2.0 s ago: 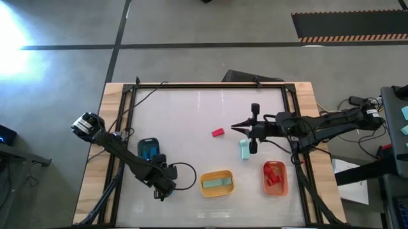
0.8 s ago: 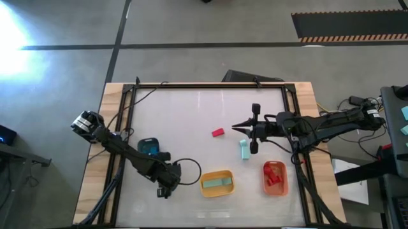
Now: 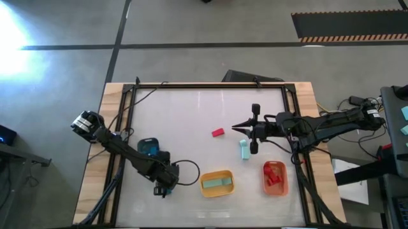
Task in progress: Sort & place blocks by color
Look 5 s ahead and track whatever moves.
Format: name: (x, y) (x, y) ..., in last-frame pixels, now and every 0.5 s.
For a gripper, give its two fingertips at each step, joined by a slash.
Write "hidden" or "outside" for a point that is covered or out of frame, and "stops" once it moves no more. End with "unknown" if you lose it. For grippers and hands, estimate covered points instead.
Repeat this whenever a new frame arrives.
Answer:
robot's left gripper: (169, 171)/(168, 181) (169, 176)/(168, 186) (167, 174)/(166, 185) (169, 175)/(168, 185) (168, 175)/(166, 185) (168, 177)/(167, 185) (171, 178)/(170, 183) (160, 161)/(162, 166) (145, 155)/(149, 159) (147, 154)/(151, 160) (192, 155)/(191, 164)

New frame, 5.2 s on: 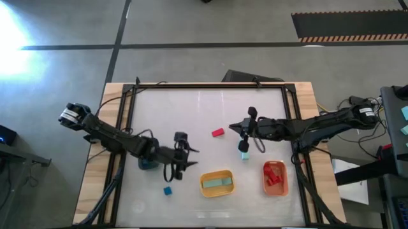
red rectangular block: (218, 132) (218, 132) (218, 132) (218, 132) (218, 132) (218, 132) (221, 137) (225, 144) (229, 155) hidden hidden
robot's left gripper: (199, 152)/(198, 161) (194, 121)/(196, 129) (191, 119)/(193, 128) stops
robot's right gripper: (229, 127)/(229, 126) (228, 123)/(228, 122) (222, 128)/(222, 127) (221, 135)/(220, 126) (219, 134)/(219, 127) (219, 132)/(218, 128) (223, 130)/(223, 126) (230, 144)/(231, 139) (231, 158)/(233, 154) (251, 165)/(254, 161) (273, 168)/(276, 164)

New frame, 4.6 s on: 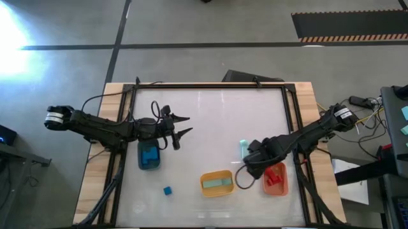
mint rectangular block: (245, 153) (245, 153) (245, 153) (245, 153) hidden hidden hidden hidden hidden (227, 164) (221, 174)
robot's right gripper: (260, 165)/(263, 161) (277, 172)/(280, 168) (280, 174)/(285, 167) (269, 165)/(275, 160) (250, 156)/(258, 151) (241, 151)/(251, 144) (243, 157)/(251, 150) (245, 158)/(250, 154) (245, 158)/(248, 155) (229, 172)/(230, 167) (222, 179)/(222, 174)

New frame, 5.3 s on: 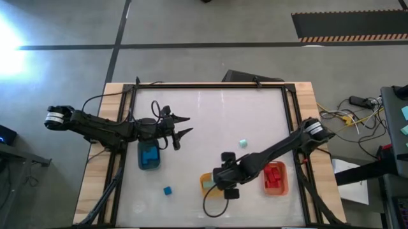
robot's left gripper: (190, 119)/(193, 127) (190, 119)/(193, 127) (191, 127)/(193, 136) (191, 151)/(192, 160) (183, 175)/(186, 183) (166, 188)/(169, 196) (164, 185)/(167, 193) (165, 185)/(168, 193) (167, 184)/(171, 196) (166, 184)/(168, 194) (163, 186)/(164, 191)
robot's right gripper: (222, 181)/(222, 175) (223, 182)/(222, 176) (226, 180)/(224, 172) (226, 168)/(224, 160) (227, 160)/(226, 152) (226, 161)/(225, 155) stops

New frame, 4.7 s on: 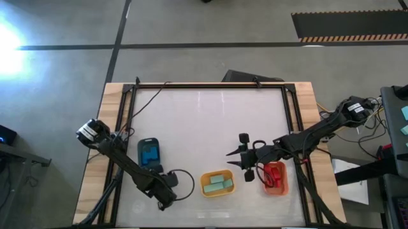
mint cube: hidden hidden hidden hidden hidden (243, 143) hidden hidden (237, 145) (229, 165) (223, 182)
robot's left gripper: (166, 186)/(167, 193) (157, 176)/(158, 181) (148, 144)/(150, 148) (148, 142)/(152, 150) (188, 150)/(189, 160) (191, 148)/(193, 158) (191, 145)/(193, 155) stops
robot's right gripper: (227, 162)/(226, 156) (227, 162)/(226, 157) (226, 162)/(226, 156) (227, 162)/(226, 157) (226, 149)/(227, 144) (240, 137)/(242, 135) (240, 143)/(246, 137) (241, 146)/(247, 140) (241, 143)/(244, 140) (230, 170)/(229, 165) (219, 180)/(218, 172)

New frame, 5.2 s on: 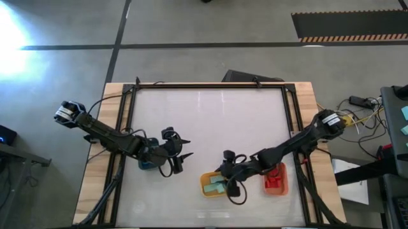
robot's left gripper: (191, 142)/(193, 152) (188, 148)/(188, 159) (170, 131)/(171, 138) (164, 132)/(165, 136) stops
robot's right gripper: (216, 182)/(215, 173) (220, 171)/(219, 162) (228, 142)/(228, 135) (248, 140)/(248, 137) (259, 136)/(258, 135) (256, 141)/(256, 140) stops

